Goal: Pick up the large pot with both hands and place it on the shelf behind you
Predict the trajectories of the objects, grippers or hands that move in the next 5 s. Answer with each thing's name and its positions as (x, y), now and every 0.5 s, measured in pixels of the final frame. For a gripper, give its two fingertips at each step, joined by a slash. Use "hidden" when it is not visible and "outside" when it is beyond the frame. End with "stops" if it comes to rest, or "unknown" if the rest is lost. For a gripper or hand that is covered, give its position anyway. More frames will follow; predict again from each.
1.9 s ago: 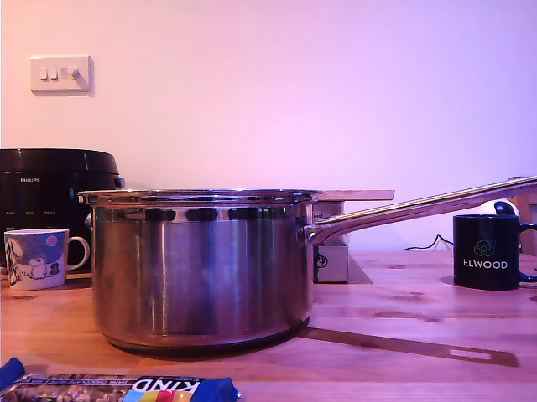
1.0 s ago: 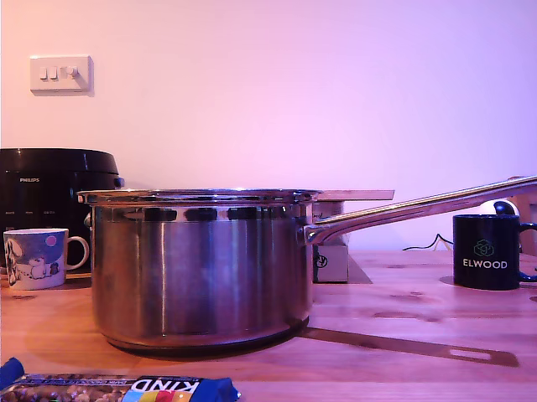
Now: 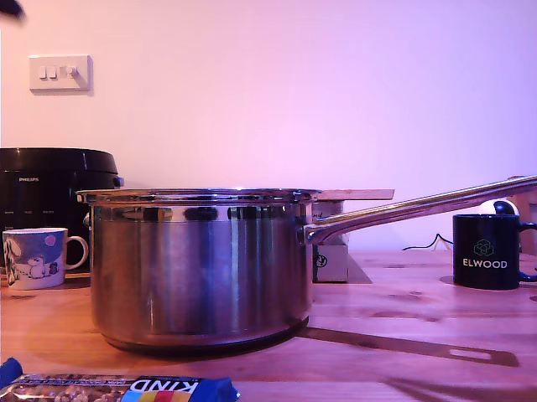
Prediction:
left gripper: (20, 17)/(0, 15) (41, 80)/(6, 76) (59, 124)/(27, 127) (84, 145)/(58, 153) (90, 158)/(52, 171) (97, 172)/(61, 185) (104, 218)/(73, 234) (108, 216)/(78, 231) (109, 222)/(77, 237) (110, 228)/(77, 243) (111, 232)/(77, 246)
right gripper: outside (432, 13)/(439, 21) (395, 40)/(402, 47) (368, 62)/(379, 67) (350, 66)/(369, 62) (340, 74)/(360, 70) (338, 81)/(358, 76) (336, 84)/(356, 79) (335, 99)/(353, 95) (333, 113)/(351, 112) (335, 153)/(351, 149)

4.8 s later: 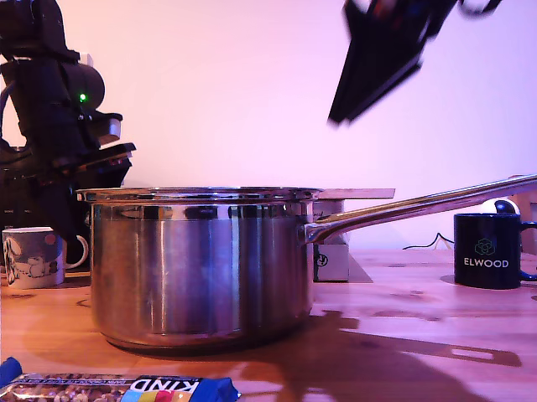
stainless steel pot: (211, 265) (211, 265) (214, 264) (215, 264) (215, 263) (214, 262) (213, 243) (212, 211) (211, 179) (215, 149) (221, 120)
left gripper: (111, 232)/(76, 246) (112, 233)/(79, 247) (114, 232)/(82, 246) (114, 231)/(86, 243) (110, 229)/(90, 239) (106, 228)/(95, 234) (103, 217)/(95, 222) (101, 202)/(93, 207) (99, 186)/(90, 191) (107, 159)/(99, 164) (118, 130)/(110, 134)
right gripper: (332, 122)/(349, 121) (339, 199)/(354, 190) (345, 240)/(358, 225) (348, 249)/(358, 234) (346, 249)/(355, 236) (345, 248)/(351, 238) (343, 228)/(350, 220) (343, 195)/(349, 189) (342, 162)/(349, 159) (338, 133)/(346, 131) (335, 104)/(342, 103)

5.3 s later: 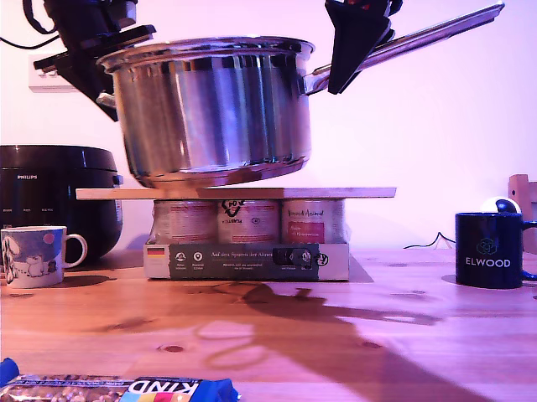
stainless steel pot: (224, 109) (229, 110) (233, 113) (236, 114) (239, 116) (241, 117) (244, 123) (253, 132) (257, 136) (261, 139) (262, 140)
left gripper: (124, 117)/(116, 121) (134, 110)/(126, 113) (148, 98)/(141, 101) (156, 96)/(149, 99) (161, 96)/(155, 98) (163, 97)/(157, 99) (163, 101)/(155, 103) (165, 108)/(155, 110) (165, 113)/(158, 114) (165, 117)/(161, 119) (177, 41)/(175, 43)
right gripper: (333, 93)/(341, 92) (331, 94)/(339, 92) (326, 104)/(334, 100) (320, 121)/(329, 116) (320, 129)/(329, 123) (322, 128)/(331, 123) (316, 125)/(327, 120) (311, 114)/(324, 109) (320, 94)/(329, 91) (329, 74)/(334, 74) outside

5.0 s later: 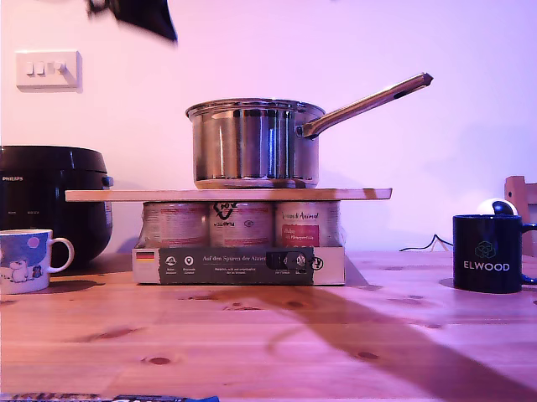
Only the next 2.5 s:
left gripper: (177, 41)/(175, 43) (202, 82)/(199, 85) (232, 128)/(228, 131) (206, 132)/(202, 135) (171, 103)/(167, 107) (123, 86)/(119, 92)
right gripper: outside outside (356, 35)/(359, 37) (373, 72)/(377, 73) (406, 51)/(410, 54) (445, 48)/(449, 54)

